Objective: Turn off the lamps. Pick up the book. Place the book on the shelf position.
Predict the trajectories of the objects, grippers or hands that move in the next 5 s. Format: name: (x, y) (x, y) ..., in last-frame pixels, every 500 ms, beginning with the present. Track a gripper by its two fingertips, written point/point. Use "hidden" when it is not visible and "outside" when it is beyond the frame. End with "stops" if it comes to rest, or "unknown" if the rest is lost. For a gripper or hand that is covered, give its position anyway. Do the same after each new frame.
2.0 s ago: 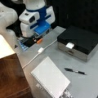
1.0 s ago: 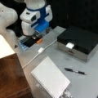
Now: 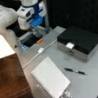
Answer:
gripper: (32, 31)/(40, 24) (31, 31)/(40, 24) (31, 31)/(39, 25) (29, 33)/(37, 27) (31, 34)/(39, 28) (32, 35)/(40, 29) (36, 35)/(39, 32) (38, 36)/(38, 36) (40, 41)/(40, 41) (41, 43)/(41, 43) (41, 46)/(41, 46)

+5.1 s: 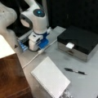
gripper: (41, 46)/(41, 46) (42, 48)/(42, 48) (43, 48)/(43, 48) (43, 48)/(43, 48) (41, 46)/(41, 46) (40, 43)/(40, 43) (38, 39)/(38, 39) (37, 38)/(37, 38) (34, 40)/(39, 36) (32, 42)/(40, 36) (32, 41)/(40, 35)

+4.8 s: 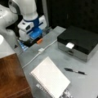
gripper: (32, 42)/(40, 35) (33, 40)/(41, 34) (36, 42)/(45, 36) (42, 45)/(51, 38) (45, 47)/(55, 39) (49, 48)/(59, 40) (55, 51)/(65, 43) (56, 52)/(65, 43) (56, 54)/(64, 45) (56, 56)/(63, 46) (55, 58)/(61, 50)

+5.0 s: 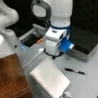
gripper: (55, 58)/(61, 50) (55, 58)/(61, 52) (52, 58)/(57, 55) (49, 59)/(53, 57) (46, 61)/(49, 61) (46, 60)/(47, 62) (46, 59)/(47, 61) (47, 58)/(47, 61) (48, 58)/(48, 61) (52, 60)/(51, 63) (54, 61)/(53, 64)

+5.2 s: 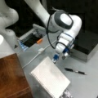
white spiral notebook: (51, 78) (50, 78) (50, 79) (50, 76) (49, 71) (49, 67) (48, 62) (46, 55) (42, 51) (34, 46) (26, 43)
gripper: (54, 62)/(53, 64) (52, 64)/(52, 65) (51, 65)/(51, 65) (51, 63)/(51, 63) (51, 55)/(51, 56) (51, 54)/(51, 54) (51, 46)/(51, 47) (51, 40)/(51, 41) (48, 36)/(48, 37) (44, 29)/(44, 30) (37, 27)/(36, 28)

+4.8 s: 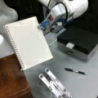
white spiral notebook: (29, 43) (21, 45) (14, 47) (8, 51) (5, 53) (3, 55) (1, 56) (1, 61) (2, 62) stops
gripper: (38, 28)/(38, 28) (33, 29)/(33, 29) (27, 32)/(26, 33) (19, 37)/(19, 37) (12, 39)/(12, 40) (9, 40)/(9, 41) (7, 42)/(7, 42) (6, 42)/(6, 43) (9, 38)/(9, 42) (20, 29)/(20, 34) (29, 24)/(30, 29)

